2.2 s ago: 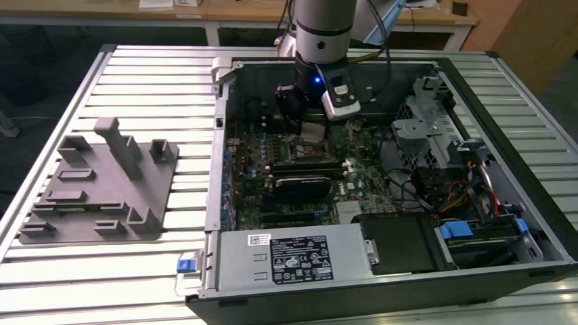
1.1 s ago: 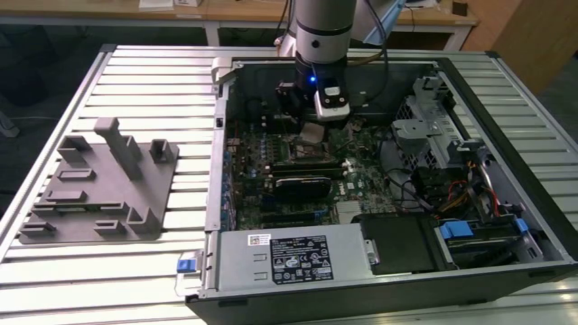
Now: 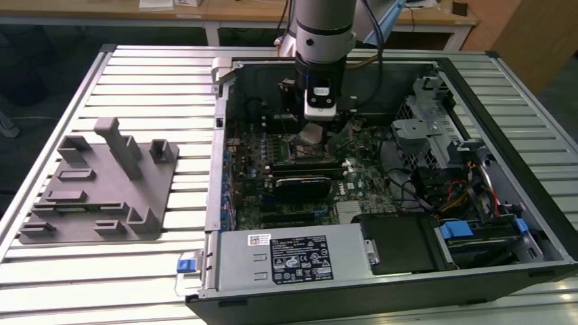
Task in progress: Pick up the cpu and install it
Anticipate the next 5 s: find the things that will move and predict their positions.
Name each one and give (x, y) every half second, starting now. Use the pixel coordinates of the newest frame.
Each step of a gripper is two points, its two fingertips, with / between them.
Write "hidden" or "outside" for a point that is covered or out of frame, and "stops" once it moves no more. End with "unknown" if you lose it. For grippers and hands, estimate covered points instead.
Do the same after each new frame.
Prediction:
gripper: (323, 141)/(303, 131) (322, 142)/(303, 131) (322, 143)/(304, 131) (321, 143)/(305, 130) (320, 144)/(305, 130) (319, 145)/(306, 130) (318, 146)/(307, 130) (317, 147)/(307, 131) stops

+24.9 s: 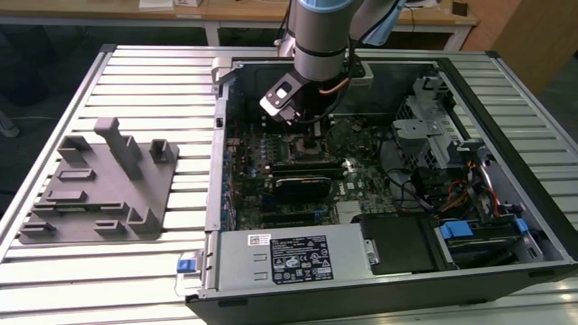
gripper: (308, 145)/(308, 145) (308, 146)/(308, 145) (308, 146)/(308, 146) (308, 146)/(308, 146) (308, 146)/(308, 146) (308, 146)/(308, 145) (309, 144)/(309, 143) (309, 140)/(309, 140) (310, 135)/(310, 135) (311, 130)/(311, 129) (312, 125)/(312, 124)

